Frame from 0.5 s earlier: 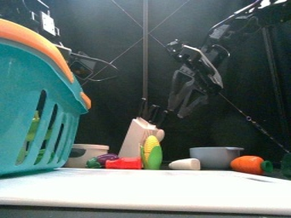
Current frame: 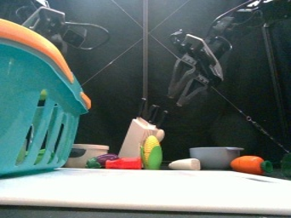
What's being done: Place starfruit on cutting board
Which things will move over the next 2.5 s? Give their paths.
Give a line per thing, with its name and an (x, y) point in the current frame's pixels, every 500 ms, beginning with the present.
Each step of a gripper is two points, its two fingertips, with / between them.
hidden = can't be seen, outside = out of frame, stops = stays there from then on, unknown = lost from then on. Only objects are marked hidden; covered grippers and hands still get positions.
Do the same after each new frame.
green starfruit: (46, 87) (100, 72) (135, 79) (148, 104) (155, 132) (161, 159)
left gripper: (60, 81)/(34, 89) (113, 63)/(89, 77) (149, 70)/(127, 89) (160, 87)/(138, 109) (163, 99)/(139, 122) (165, 112)/(140, 134)
right gripper: (170, 97)/(179, 106) (178, 99)/(187, 107) (184, 103)/(192, 111) (187, 105)/(196, 113) (190, 106)/(198, 115) (193, 107)/(201, 116)

